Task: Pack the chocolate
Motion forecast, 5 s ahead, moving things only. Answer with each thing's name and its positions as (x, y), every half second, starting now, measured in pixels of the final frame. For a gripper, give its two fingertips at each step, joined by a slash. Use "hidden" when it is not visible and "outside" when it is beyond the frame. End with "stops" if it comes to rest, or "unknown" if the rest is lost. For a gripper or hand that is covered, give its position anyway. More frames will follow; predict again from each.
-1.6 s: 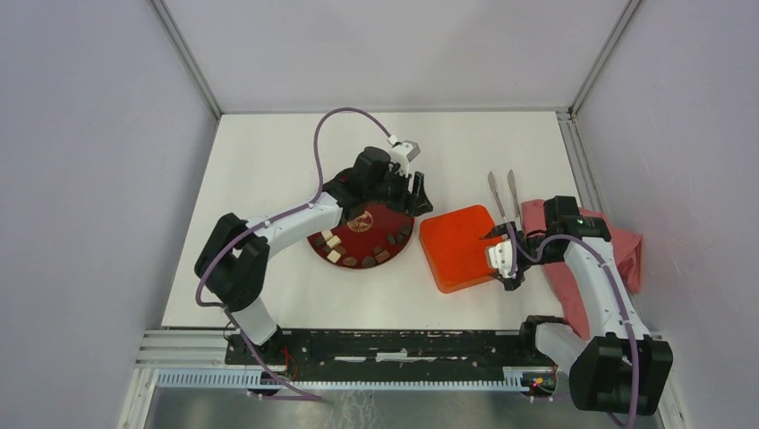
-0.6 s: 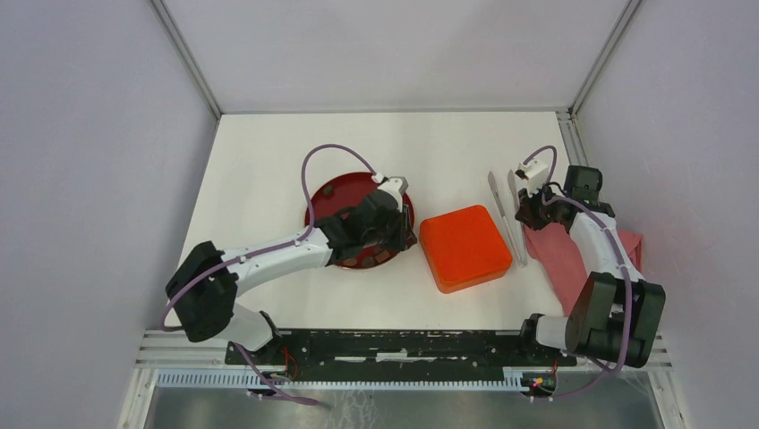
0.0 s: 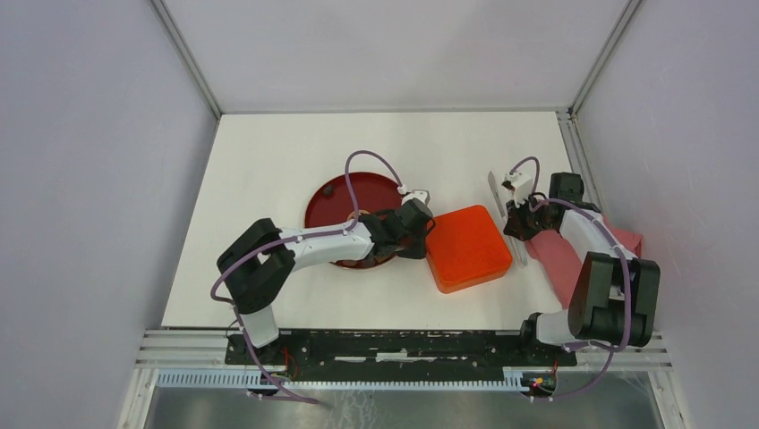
robot's left gripper: (421, 251)/(425, 252) (421, 253)/(424, 253) (410, 246)/(421, 248) (410, 200)/(432, 205) (423, 207)/(438, 212) (420, 208)/(427, 209) (423, 217)/(429, 218) (414, 226)/(421, 227) (412, 232)/(420, 233) (403, 221)/(414, 223) (401, 225)/(421, 228)
robot's right gripper: (504, 230)/(505, 230) (497, 238)/(497, 237) (514, 226)/(521, 220) (487, 273)/(484, 237) (483, 274)/(477, 245) (483, 288)/(483, 285) (487, 273)/(487, 270) (490, 253)/(490, 250) (500, 253)/(500, 249) (511, 252)/(513, 247) (493, 217)/(510, 199)

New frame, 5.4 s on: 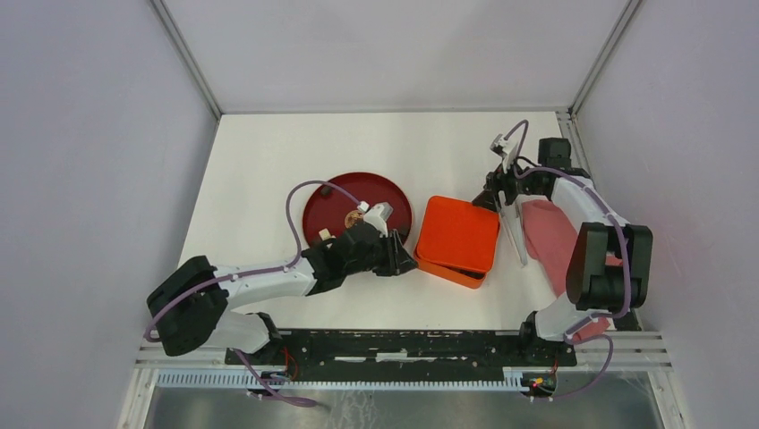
robot's left gripper: (410, 262)/(416, 262) (412, 273)/(418, 273) (419, 269)/(424, 269) (412, 266)/(420, 265) (401, 227)/(426, 228) (414, 222)/(436, 226) (418, 230)/(436, 233) (419, 235)/(433, 238) (410, 228)/(429, 232) (407, 260)/(412, 261) (425, 284)/(425, 284)
robot's right gripper: (473, 202)/(484, 187) (465, 209)/(473, 196) (467, 215)/(473, 204) (469, 212)/(477, 201) (502, 205)/(508, 197) (509, 244)/(511, 241) (495, 251)/(497, 247) (495, 250)/(498, 246) (490, 210)/(504, 190) (467, 207)/(476, 192) (467, 219)/(474, 209)

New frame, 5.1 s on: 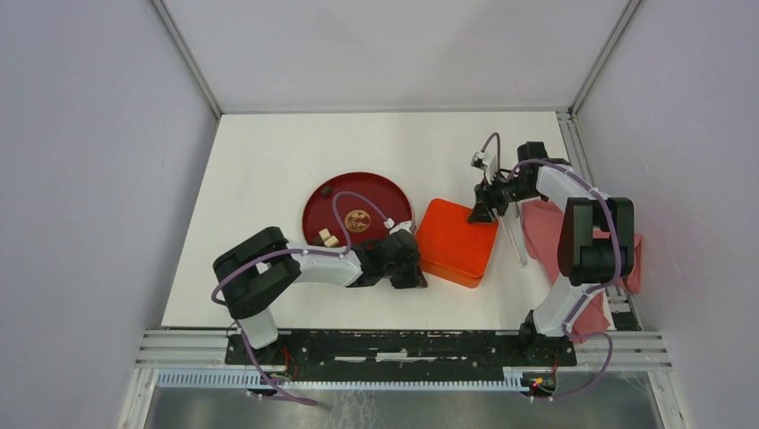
robot's left gripper: (426, 283)/(426, 283) (430, 268)/(430, 268) (418, 259)/(423, 258) (402, 247)/(420, 246) (401, 222)/(422, 223) (418, 194)/(438, 201) (423, 201)/(440, 207) (424, 209)/(438, 214) stops
robot's right gripper: (468, 220)/(474, 209) (477, 225)/(484, 215) (473, 227)/(484, 218) (478, 207)/(490, 196) (487, 215)/(496, 200) (488, 237)/(490, 234) (488, 242)/(491, 239) (479, 235)/(480, 231) (454, 238)/(453, 232) (451, 260)/(450, 258) (457, 208)/(458, 205)

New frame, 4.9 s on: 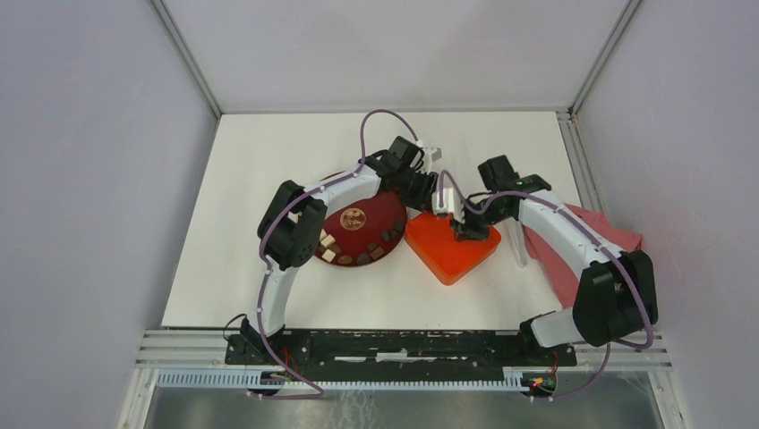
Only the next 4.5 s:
orange square lid: (452, 237) (452, 238) (453, 239) (471, 265) (468, 263) (462, 250) (458, 247) stops
orange box base: (452, 239) (452, 242) (452, 244) (470, 268) (467, 266) (460, 253) (456, 250) stops
robot's left gripper: (428, 211)/(437, 214) (429, 211)/(436, 212) (427, 215)/(433, 216) (437, 256)/(447, 258) (433, 266)/(448, 268) (420, 258)/(439, 259) (389, 191)/(420, 199) (340, 163)/(372, 174) (329, 168)/(360, 179) (330, 171)/(361, 182)
robot's right gripper: (455, 239)/(455, 236) (458, 203)/(458, 202) (470, 201)/(471, 197) (514, 259)/(519, 252) (507, 262)/(511, 257) (479, 217)/(483, 210) (507, 193)/(527, 164) (508, 160)/(545, 129) (512, 147)/(551, 127) (514, 144)/(553, 125)

